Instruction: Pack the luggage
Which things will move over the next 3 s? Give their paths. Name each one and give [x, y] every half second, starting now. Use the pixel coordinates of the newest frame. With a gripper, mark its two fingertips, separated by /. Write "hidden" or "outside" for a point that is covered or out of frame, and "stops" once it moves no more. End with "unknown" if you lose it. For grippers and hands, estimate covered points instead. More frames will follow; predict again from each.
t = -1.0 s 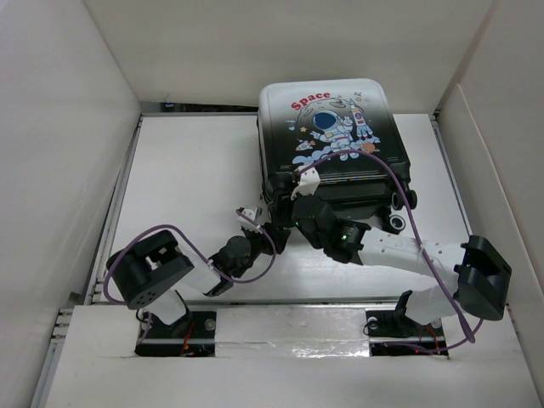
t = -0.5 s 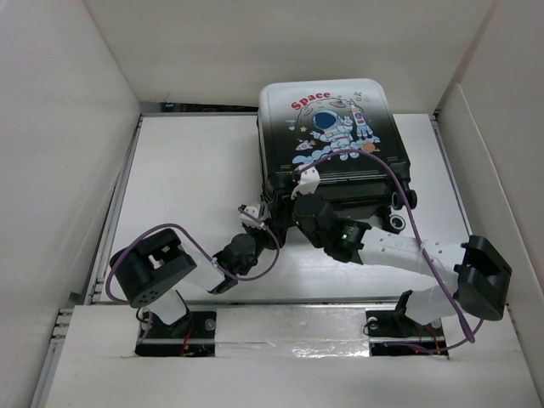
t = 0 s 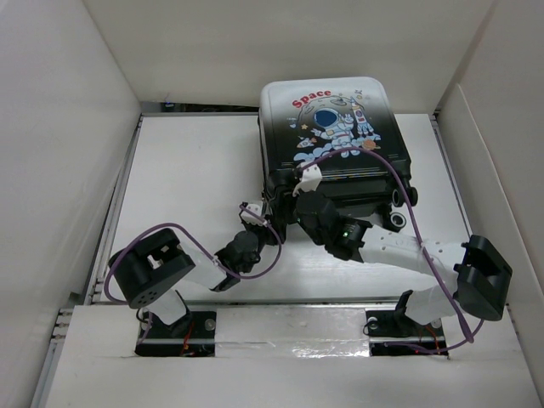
black and white space-print suitcase: [335, 150] [336, 150] [334, 150] [331, 154] [323, 157] [314, 161] [314, 161]
robot's left gripper: [269, 213]/[286, 216] [278, 213]/[286, 214] [279, 212]/[282, 212] [226, 204]/[228, 203] [214, 188]/[228, 183] [179, 195]/[197, 185] [186, 191]/[208, 187]
robot's right gripper: [270, 201]/[286, 197] [270, 202]/[286, 198] [273, 202]/[288, 199] [281, 216]/[296, 211] [257, 217]/[273, 209] [243, 234]/[267, 212] [378, 189]/[409, 184]

